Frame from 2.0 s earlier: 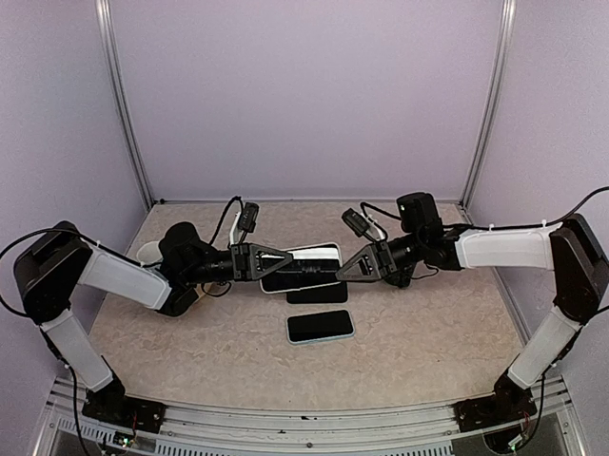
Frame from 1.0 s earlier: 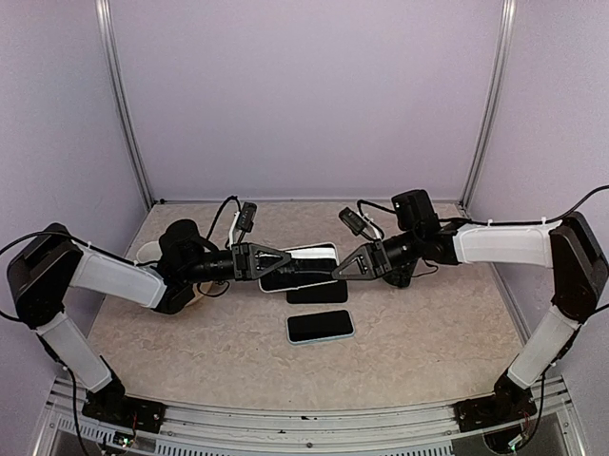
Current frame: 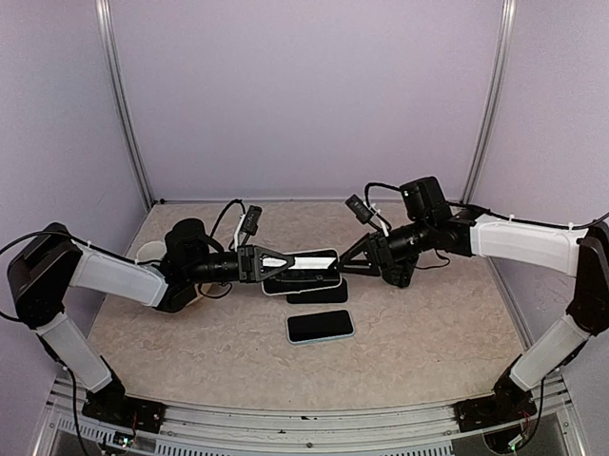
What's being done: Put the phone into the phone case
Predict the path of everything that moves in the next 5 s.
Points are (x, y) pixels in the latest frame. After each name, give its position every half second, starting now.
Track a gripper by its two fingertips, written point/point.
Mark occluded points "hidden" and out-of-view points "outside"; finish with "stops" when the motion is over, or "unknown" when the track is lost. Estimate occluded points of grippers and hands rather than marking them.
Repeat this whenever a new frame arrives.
phone in white case: (302, 272) (305, 274) (307, 275) (309, 278) (310, 279) (310, 279) (312, 283) (313, 287) (316, 299) (322, 327) (323, 345)
robot's left gripper: (293, 262)/(293, 261) (297, 263)/(298, 262) (300, 263)/(301, 262) (303, 268)/(304, 267) (303, 268)/(304, 267) (303, 267)/(304, 266) (303, 268)/(304, 267) (288, 258)/(293, 252) (269, 259)/(277, 248) (259, 251)/(269, 240) (256, 252)/(268, 240)
robot's right gripper: (337, 268)/(340, 262) (352, 283)/(359, 249) (345, 287)/(349, 242) (321, 306)/(321, 258) (307, 306)/(308, 258) (302, 304)/(304, 259) (302, 301)/(303, 263) (306, 307)/(307, 271) (311, 319)/(311, 284) (322, 349)/(322, 317) (321, 368)/(321, 339)

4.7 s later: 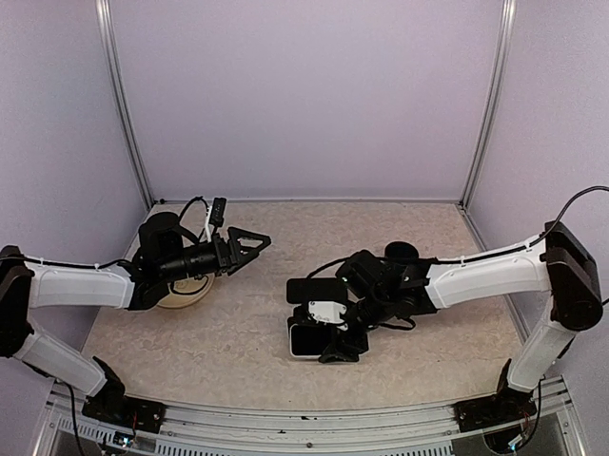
phone in white case: (324, 339) (322, 350) (318, 354) (316, 346) (315, 337) (315, 333) (315, 329) (316, 329) (316, 326) (317, 322) (316, 316)
phone in light blue case: (320, 326) (320, 326) (319, 324) (318, 317) (318, 309) (318, 305) (318, 301) (318, 301) (318, 299) (318, 297) (317, 291)
black phone: (317, 291) (317, 291) (317, 291) (317, 288) (317, 284) (317, 280) (317, 276) (317, 276) (317, 274) (317, 273) (316, 268)
robot's right gripper: (321, 360)/(321, 328) (318, 368)/(318, 339) (313, 373)/(313, 344) (314, 361)/(315, 333) (311, 352)/(312, 324) (309, 341)/(312, 314) (310, 348)/(312, 313) (313, 351)/(317, 314) (316, 342)/(326, 305) (319, 337)/(330, 299) (316, 330)/(329, 293)

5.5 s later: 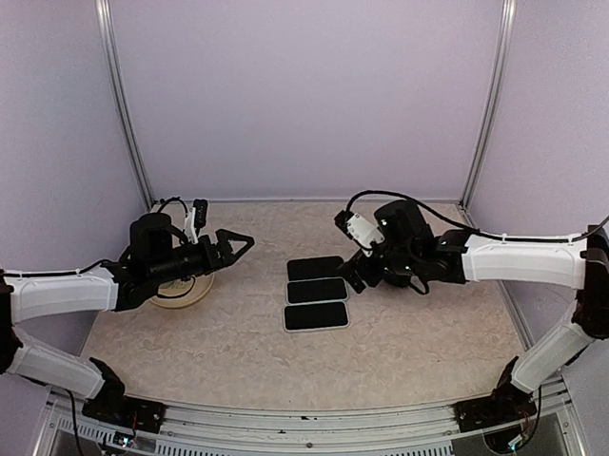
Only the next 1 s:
robot's left gripper: (232, 250)/(252, 240) (183, 243)/(214, 234) (159, 242)/(193, 235)
robot's right gripper: (338, 271)/(366, 242) (410, 235)/(448, 224) (429, 252)/(469, 245)

